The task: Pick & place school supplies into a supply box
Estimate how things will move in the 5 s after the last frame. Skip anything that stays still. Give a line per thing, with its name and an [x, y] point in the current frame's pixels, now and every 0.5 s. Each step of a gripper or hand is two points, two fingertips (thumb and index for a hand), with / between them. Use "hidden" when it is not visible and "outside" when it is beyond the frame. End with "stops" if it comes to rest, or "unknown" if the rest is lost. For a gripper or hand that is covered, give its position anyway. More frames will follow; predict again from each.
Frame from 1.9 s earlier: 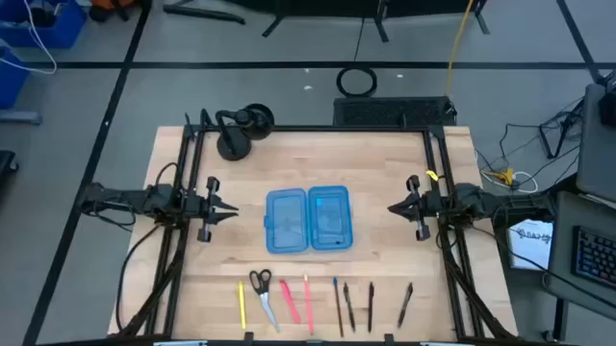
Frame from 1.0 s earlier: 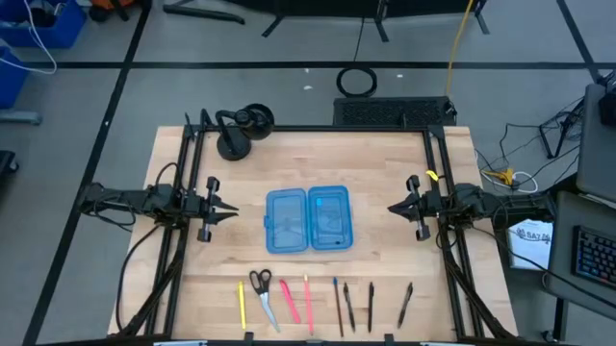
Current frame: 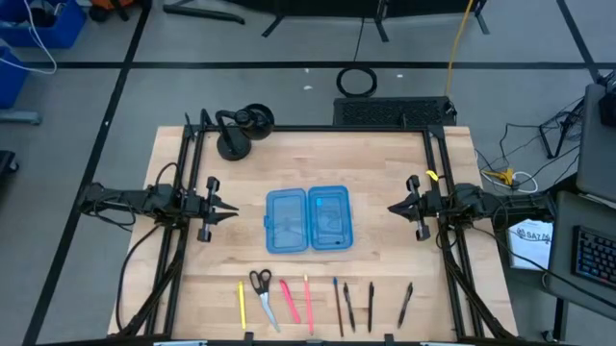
robot's left gripper: [239, 210]/[238, 213] [239, 210]/[238, 214] [239, 210]/[238, 213] [239, 210]/[238, 213] [237, 209]/[237, 213] [232, 195]/[231, 198] [255, 227]/[256, 229] [248, 284]/[251, 285] [236, 308]/[240, 309] [237, 306]/[252, 309] [239, 310]/[254, 312]

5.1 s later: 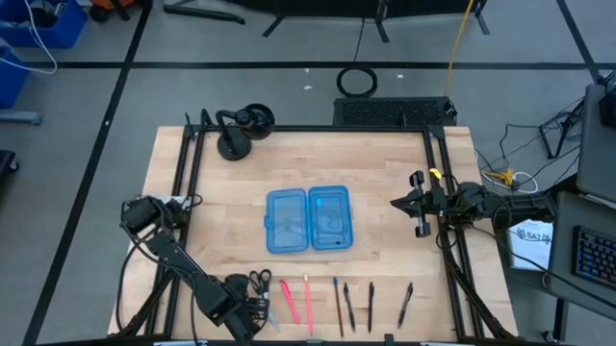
yellow marker: hidden hidden hidden [264, 269] [294, 217] [324, 166] [342, 135] stops
robot's left gripper: [239, 309]/[253, 310] [239, 306]/[243, 307] [239, 299]/[241, 299] [268, 271]/[269, 271] [300, 235]/[300, 235] [292, 245]/[292, 245] [265, 230]/[265, 230] [294, 218]/[294, 218] [262, 205]/[262, 205] [261, 199]/[261, 200] [261, 200]/[261, 201]
robot's right gripper: [389, 204]/[389, 204] [387, 206]/[387, 206] [388, 205]/[388, 205] [388, 205]/[388, 205] [388, 206]/[388, 206] [387, 206]/[387, 206] [385, 207]/[385, 207] [385, 211]/[385, 211] [384, 199]/[384, 199] [360, 153]/[360, 153] [344, 108]/[344, 108]

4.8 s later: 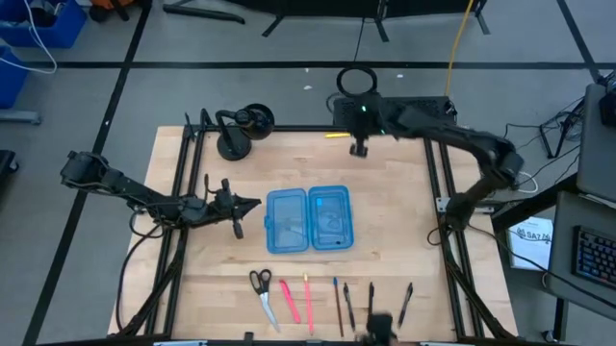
human hand: outside [381, 317]/[390, 292] [377, 318]/[388, 293] [375, 318]/[386, 293] [374, 319]/[385, 295] [375, 320]/[384, 297] [375, 319]/[381, 297] [377, 320]/[384, 302] [379, 326]/[386, 311] [376, 333]/[384, 319] [374, 333]/[382, 319]
robot's right gripper: [346, 124]/[346, 124] [350, 109]/[350, 109] [342, 115]/[342, 114] [337, 112]/[337, 112] [338, 118]/[338, 117] [341, 132]/[342, 127] [345, 133]/[346, 128] [349, 136]/[350, 130] [353, 149]/[353, 147] [352, 155]/[352, 153] [350, 154]/[350, 153]

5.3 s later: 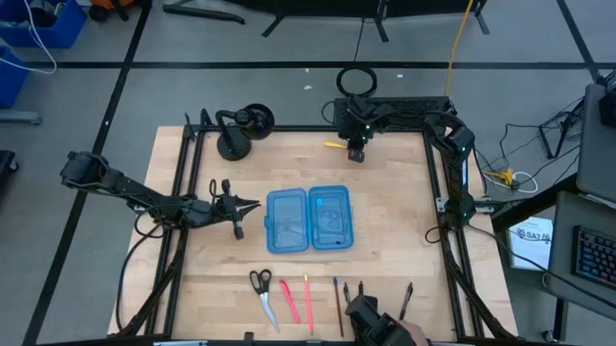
yellow marker: [342, 146] [341, 146] [326, 148] [326, 171] [326, 194] [326, 212] [329, 210] [322, 212] [317, 214] stops
human hand: [373, 333]/[381, 318] [376, 343]/[386, 331] outside outside outside outside outside outside outside outside outside
robot's left gripper: [260, 202]/[261, 204] [260, 202]/[261, 204] [260, 202]/[261, 204] [261, 204]/[261, 205] [262, 209]/[262, 210] [262, 211]/[262, 213] [262, 211]/[262, 213] [262, 210]/[262, 212] [262, 210]/[262, 212] [262, 210]/[262, 212] [261, 225]/[261, 227]
robot's right gripper: [348, 152]/[348, 151] [344, 145]/[344, 144] [331, 150]/[332, 149] [312, 184]/[313, 183] [319, 210]/[320, 210] [324, 220]/[325, 220] [330, 215]/[331, 215] [323, 219]/[324, 219] [317, 218]/[319, 218] [310, 219]/[317, 217] [327, 197]/[329, 191]

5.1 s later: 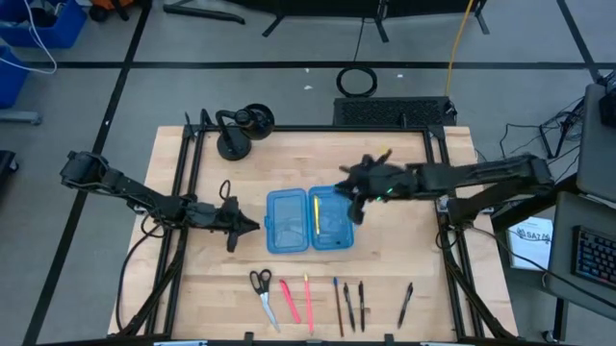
robot's left gripper: [260, 226]/[260, 227] [259, 218]/[260, 219] [255, 210]/[255, 210] [252, 236]/[252, 236] [254, 274]/[254, 274] [258, 278]/[264, 278] [259, 274]/[275, 272] [254, 277]/[265, 275] [254, 277]/[263, 275] [255, 279]/[264, 278] [258, 273]/[266, 275]
robot's right gripper: [334, 189]/[335, 186] [348, 188]/[348, 188] [366, 182]/[366, 182] [372, 209]/[372, 209] [372, 212]/[372, 212] stops

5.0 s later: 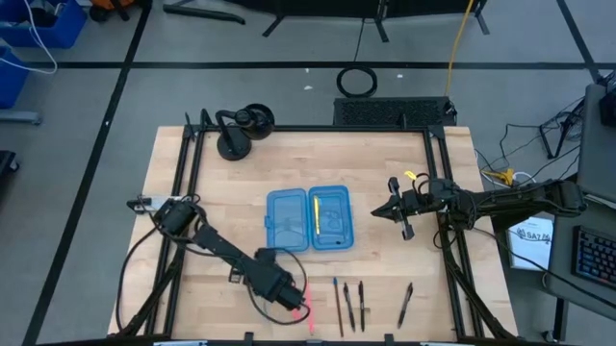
black-handled scissors: [262, 292] [261, 287] [259, 288] [264, 285] [274, 266] [305, 241] [326, 210] [334, 204] [331, 207] stops
robot's left gripper: [258, 273]/[266, 275] [266, 259]/[274, 262] [265, 262]/[274, 264] [270, 260]/[273, 261] [275, 249]/[278, 250] [320, 210]/[323, 211] [334, 190]/[337, 190] [333, 181]/[337, 182] [333, 190]/[337, 191] [332, 191]/[337, 191] [336, 185]/[350, 188]

